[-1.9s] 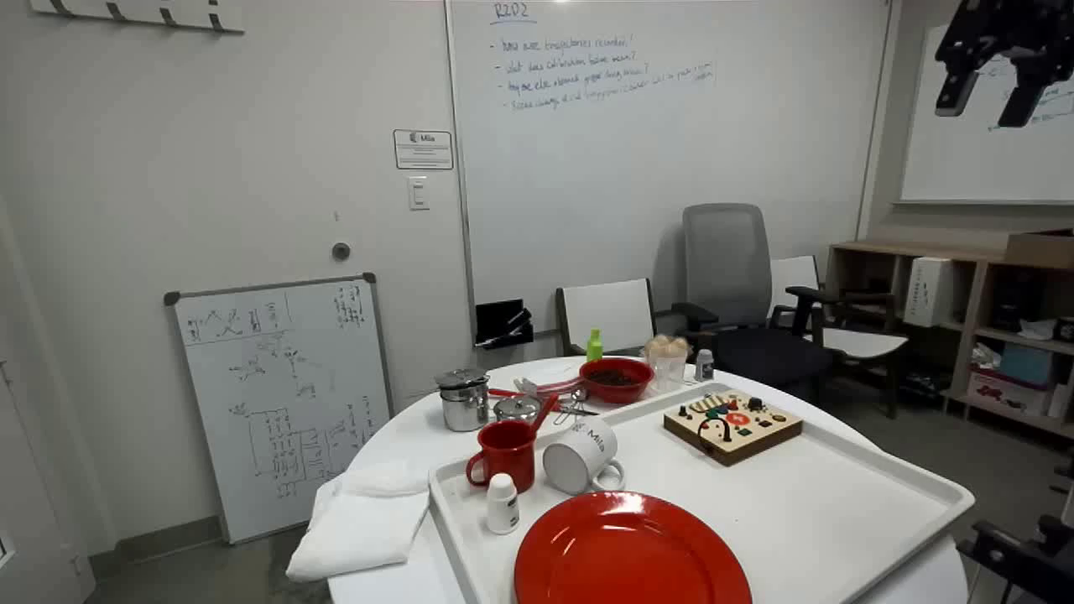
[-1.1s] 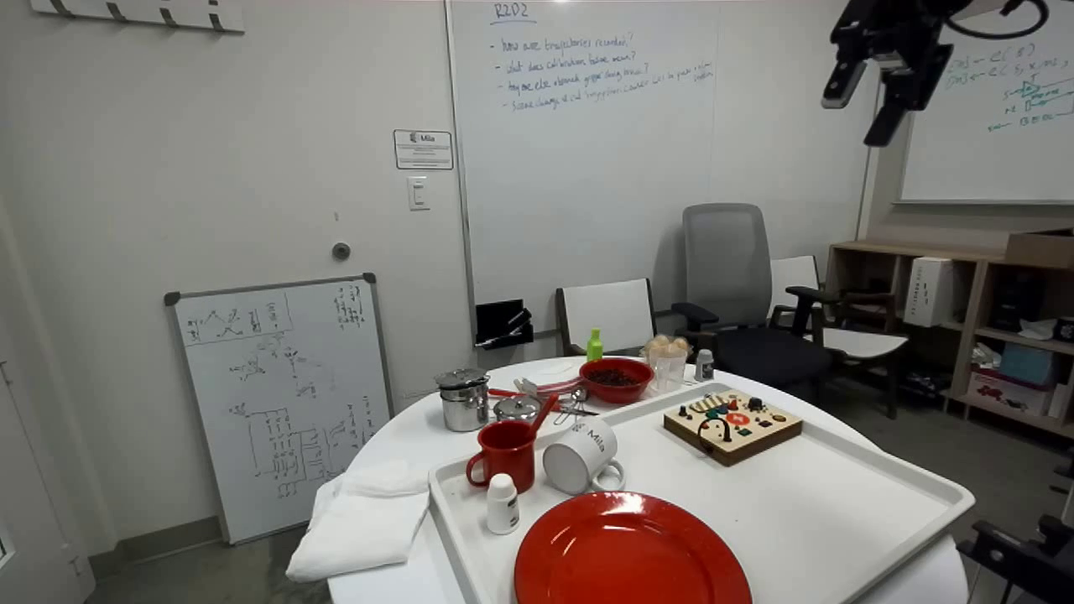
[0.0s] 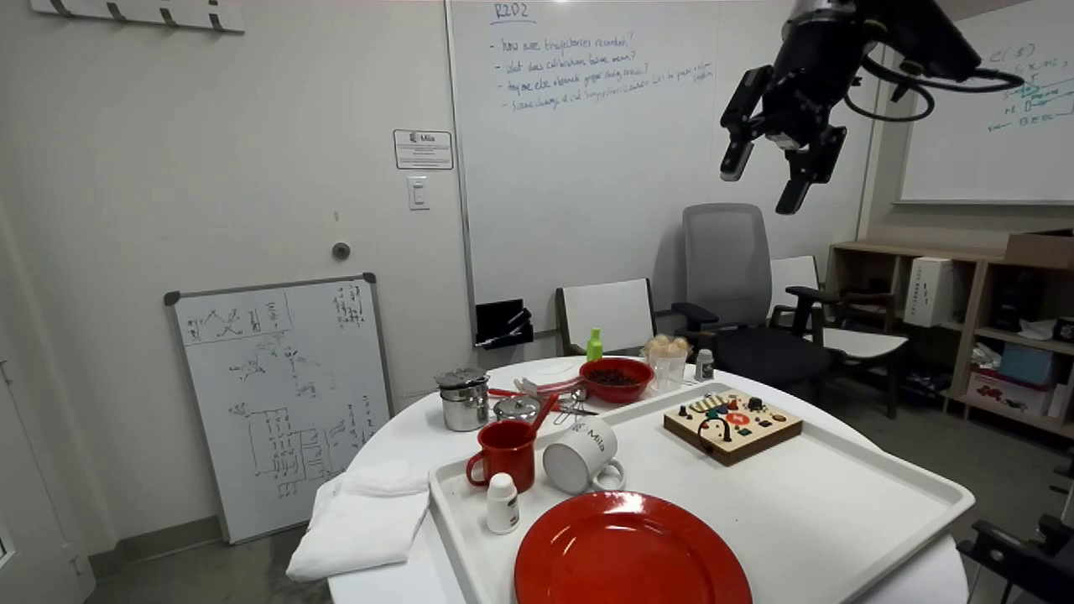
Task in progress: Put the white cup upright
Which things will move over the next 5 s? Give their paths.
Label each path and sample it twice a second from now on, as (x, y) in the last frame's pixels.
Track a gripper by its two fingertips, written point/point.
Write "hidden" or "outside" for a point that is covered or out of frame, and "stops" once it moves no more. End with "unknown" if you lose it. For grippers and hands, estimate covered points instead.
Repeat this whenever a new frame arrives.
gripper: (782, 215)/(730, 185) (720, 257)/(689, 211) (669, 303)/(641, 262) (653, 313)/(624, 274) (650, 346)/(621, 307) (634, 375)/(605, 341) (619, 393)/(587, 362) (616, 412)/(582, 382) (608, 420)/(574, 389) (608, 428)/(575, 397) (606, 432)/(574, 398)

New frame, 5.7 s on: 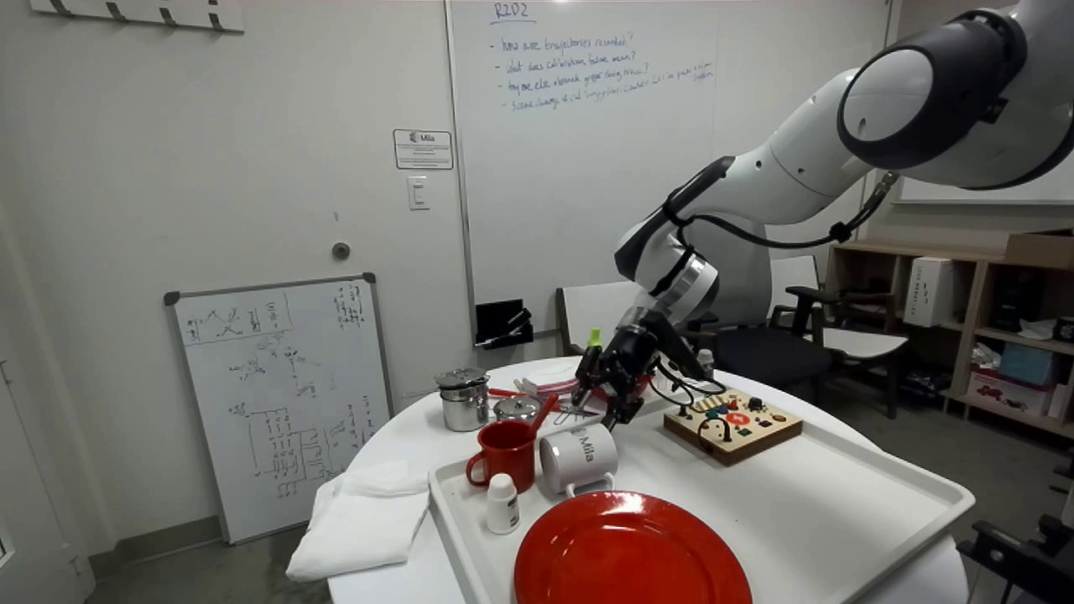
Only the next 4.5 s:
white mug with logo: (579, 460) (577, 452) (575, 444) (587, 430) (607, 410) (630, 407) (652, 415) (658, 419) (653, 430) (653, 430)
gripper: (603, 440)/(578, 415) (592, 432)/(587, 426) (582, 416)/(580, 414) (583, 397)/(581, 395) (601, 372)/(598, 370) (629, 382)/(627, 381) (639, 394)/(636, 394) (642, 398)/(639, 398) (649, 399)/(631, 404) (653, 393)/(612, 403)

